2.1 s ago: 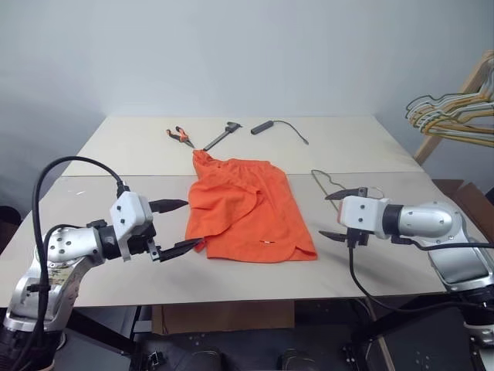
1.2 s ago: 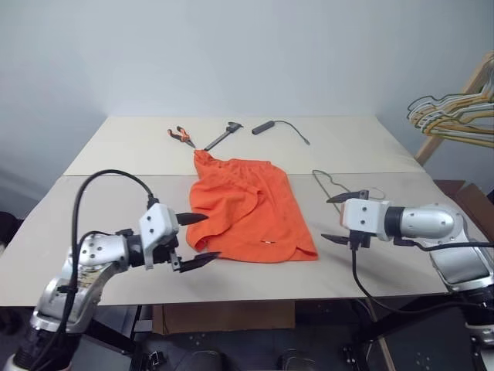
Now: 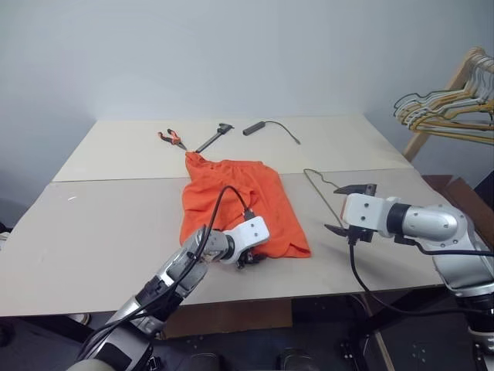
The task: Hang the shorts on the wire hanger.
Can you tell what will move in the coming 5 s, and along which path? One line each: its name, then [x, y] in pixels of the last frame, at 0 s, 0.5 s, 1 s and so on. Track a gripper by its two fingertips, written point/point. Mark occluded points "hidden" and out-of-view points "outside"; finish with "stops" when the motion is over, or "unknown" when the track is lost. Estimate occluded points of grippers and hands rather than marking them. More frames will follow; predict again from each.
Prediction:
orange shorts: [239, 211] [222, 212] [198, 221] [192, 222] [188, 223] [186, 223] [186, 223] [186, 223] [181, 224] [174, 226] [171, 228]
left gripper: [264, 250]/[267, 256] [236, 249]/[238, 253] [170, 248]/[169, 259] [161, 242]/[155, 271] [171, 262]/[162, 301] [187, 280]/[178, 318] [176, 281]/[171, 306] [171, 291]/[170, 296] [163, 293]/[160, 298] [143, 286]/[139, 291] [136, 284]/[132, 289]
right gripper: [333, 192]/[324, 225] [332, 192]/[323, 224] [322, 193]/[315, 225] [321, 195]/[313, 227] [321, 196]/[313, 227] [319, 195]/[312, 226] [319, 195]/[310, 226] [319, 195]/[310, 226] [303, 200]/[296, 230] [252, 203]/[253, 230] [234, 205]/[238, 226]

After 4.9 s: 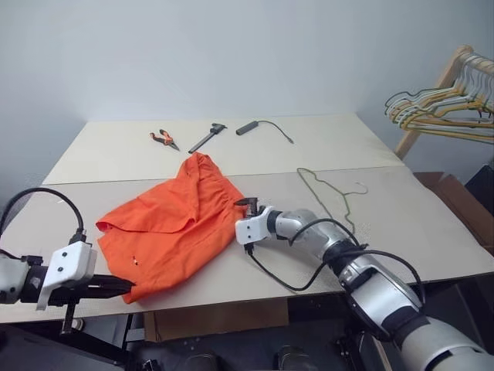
orange shorts: [171, 228] [171, 228] [208, 224] [225, 252] [225, 252] [227, 252] [228, 251] [228, 250] [228, 220] [216, 117] [210, 164]
left gripper: [136, 284]/[132, 290] [135, 281]/[131, 288] [152, 273]/[151, 276] [145, 270]/[144, 272] [163, 302]/[160, 313] [182, 303]/[168, 341] [187, 312]/[176, 340] [188, 315]/[183, 322] [168, 242]/[164, 249] [154, 56]/[158, 62] [153, 188]/[153, 192]
right gripper: [234, 203]/[238, 228] [235, 214]/[237, 219] [276, 213]/[277, 217] [290, 260]/[292, 264] [283, 250]/[285, 254] [278, 249]/[280, 253] [277, 247]/[278, 251] [276, 244]/[277, 248] [279, 221]/[281, 225] [259, 63]/[260, 68] [266, 161]/[267, 165]

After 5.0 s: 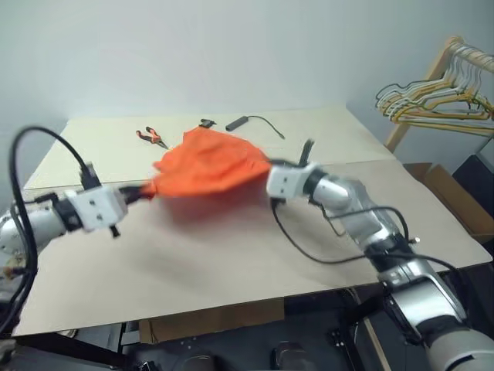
orange shorts: [210, 164] [208, 227] [211, 236] [214, 244] stops
green wire hanger: [323, 193] [326, 196] [328, 196] [330, 196] [325, 196] [322, 196] [314, 182] [283, 127] [241, 126] [243, 130] [227, 130]
left gripper: [153, 188]/[153, 192] [159, 298]/[155, 305] [173, 261]/[173, 287] [186, 223]/[190, 269] [204, 231]/[204, 277] [213, 229]/[214, 275] [213, 197]/[224, 232] [210, 140]/[231, 142] [229, 129]/[234, 129] [229, 132]/[233, 132] [208, 129]/[213, 131]
right gripper: [266, 161]/[267, 165] [274, 244]/[276, 247] [301, 211]/[294, 224] [327, 179]/[312, 200] [322, 202]/[311, 215] [318, 214]/[316, 217] [316, 207]/[314, 210] [293, 174]/[291, 177] [262, 176]/[259, 179] [262, 180]/[259, 184] [267, 180]/[258, 199]

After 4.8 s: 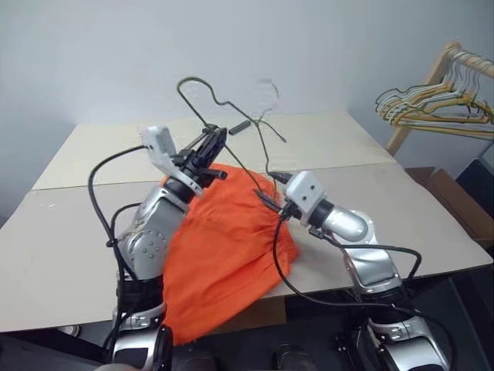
green wire hanger: [238, 131] [210, 129] [195, 128] [200, 127] [204, 130] [249, 145] [323, 209] [343, 246] [340, 243] [336, 241] [333, 242]
left gripper: [223, 128]/[228, 129] [186, 131]/[190, 133] [168, 134]/[171, 137] [172, 131]/[176, 134] [180, 131]/[183, 138] [190, 171]/[198, 193] [210, 222]/[215, 257] [220, 237]/[222, 276] stops
right gripper: [267, 173]/[254, 189] [267, 191]/[265, 214] [256, 206]/[261, 233] [251, 215]/[252, 225] [246, 219]/[245, 223] [278, 220]/[277, 223] [341, 259]/[340, 262] [363, 287]/[362, 290] [359, 286]/[359, 289] stops

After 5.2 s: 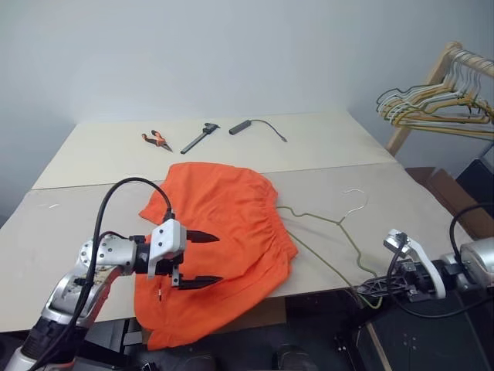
green wire hanger: [331, 240] [314, 225] [312, 227] [312, 233] [311, 240] [312, 238] [311, 236] [304, 220] [296, 205] [291, 188] [278, 187]
left gripper: [220, 240]/[223, 278] [223, 242]/[227, 281] [225, 248]/[228, 287] [228, 254]/[230, 294] [230, 258]/[231, 298] [231, 260]/[235, 298] [234, 251]/[243, 283] [234, 251]/[242, 284] [235, 252]/[242, 285] [235, 251]/[242, 285] [227, 224]/[234, 256]
right gripper: [357, 288]/[356, 291] [336, 269]/[335, 272] [335, 270]/[335, 273] [339, 276]/[338, 279] [341, 284]/[340, 287] [341, 280]/[341, 283] [339, 278]/[339, 281] [327, 260]/[326, 264] [313, 243]/[313, 247] [306, 227]/[305, 230] [299, 225]/[298, 228]

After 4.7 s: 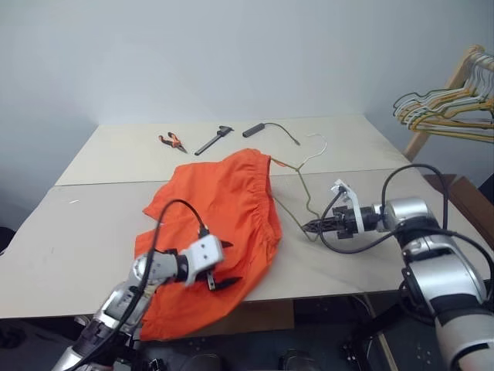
orange shorts: [211, 240] [204, 245] [196, 250] [191, 254] [190, 255] [190, 255] [188, 255] [185, 256] [185, 256] [199, 253] [219, 250]
green wire hanger: [289, 185] [271, 189] [254, 192] [243, 196] [241, 198] [242, 198] [239, 193] [235, 188] [233, 187] [223, 185] [219, 189]
left gripper: [233, 245]/[242, 277] [222, 210]/[229, 242] [212, 175]/[215, 207] [207, 164]/[207, 193] [210, 185]/[210, 203] [208, 193]/[211, 199] [204, 190]/[207, 194] [200, 187]/[203, 190] [199, 186]/[202, 190] [189, 184]/[192, 189] [184, 186]/[187, 191]
right gripper: [302, 226]/[301, 229] [297, 225]/[296, 228] [292, 225]/[292, 228] [288, 224]/[287, 228] [287, 224]/[286, 227] [293, 213]/[290, 224] [314, 207]/[306, 227] [304, 236]/[288, 249] [268, 247]/[262, 252] [272, 235]/[271, 238] [290, 220]/[289, 223]

